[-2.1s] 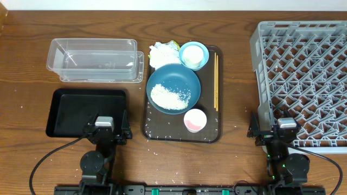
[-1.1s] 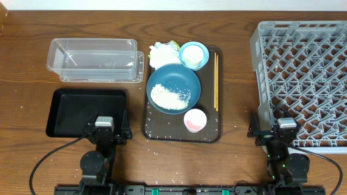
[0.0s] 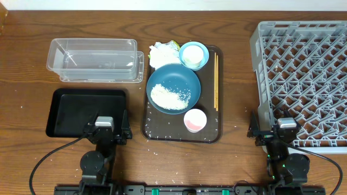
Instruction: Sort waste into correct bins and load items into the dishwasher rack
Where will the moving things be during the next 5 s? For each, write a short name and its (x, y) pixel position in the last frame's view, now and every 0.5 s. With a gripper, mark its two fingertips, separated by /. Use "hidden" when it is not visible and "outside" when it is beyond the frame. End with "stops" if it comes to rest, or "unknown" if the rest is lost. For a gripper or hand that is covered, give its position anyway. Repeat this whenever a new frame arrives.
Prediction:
robot's left gripper: (101, 109)/(127, 111) (101, 109)/(127, 111) (101, 109)/(127, 111) (102, 109)/(128, 111) (103, 109)/(128, 111) (103, 109)/(128, 111) (137, 114)/(154, 125) (144, 112)/(157, 129) (155, 90)/(167, 100) (152, 102)/(170, 106) (168, 97)/(192, 108)

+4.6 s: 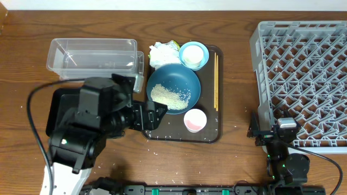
robot's left gripper: (146, 102)/(168, 106) (173, 99)/(197, 109) (176, 104)/(201, 109) (181, 110)/(205, 112) (183, 118)/(202, 119) (179, 118)/(198, 119) (179, 118)/(197, 119) (181, 116)/(198, 117) (181, 116)/(197, 117) (154, 112)/(172, 110) (97, 120)/(120, 107)

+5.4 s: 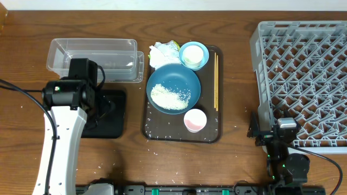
pink cup: (195, 120) (195, 120) (195, 120) (195, 120) (195, 120) (195, 120) (195, 120) hidden hidden (321, 61) (321, 72)
robot's right gripper: (252, 112)/(282, 109) (227, 141)/(237, 119) (235, 130)/(240, 115) (198, 116)/(219, 105) (176, 123)/(201, 111) (178, 130)/(192, 123) (189, 123)/(189, 123) (262, 50)/(262, 50) (317, 47)/(317, 47) (324, 62)/(324, 62) (328, 71)/(327, 73)

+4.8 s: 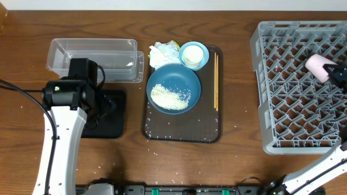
pink cup: (320, 68) (322, 78) (324, 88) (324, 90) (324, 90) hidden hidden (324, 90) stops
robot's left gripper: (82, 127)/(106, 107) (82, 127)/(106, 107) (82, 127)/(106, 107) (82, 127)/(106, 107) (82, 127)/(106, 107) (82, 127)/(106, 107) (82, 125)/(106, 104) (125, 114)/(150, 101) (170, 91)/(195, 91) (188, 103)/(210, 113) (190, 106)/(201, 111)
robot's right gripper: (326, 67)/(326, 67) (330, 79)/(329, 82) outside (282, 59)/(295, 65) (187, 77)/(208, 73) (193, 82)/(221, 78) (284, 63)/(314, 76) (298, 64)/(328, 80) stops

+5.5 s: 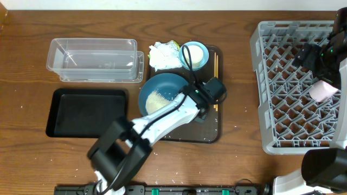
large dark blue bowl: (165, 98) (151, 98) (133, 96) (115, 93) (108, 94) (95, 89) (85, 89) (93, 94) (126, 95) (165, 102) (169, 102)
white rice: (159, 105) (145, 107) (129, 106) (112, 106) (106, 111) (100, 116) stops
robot's left gripper: (193, 109)/(193, 109) (183, 104)/(184, 104) (153, 85)/(153, 85) (128, 75)/(129, 74) (108, 76)/(108, 75) (86, 73)/(86, 73) (75, 74)/(75, 73) (73, 78)/(73, 78) (135, 84)/(135, 84) (194, 99)/(195, 99) (194, 105)/(198, 106)

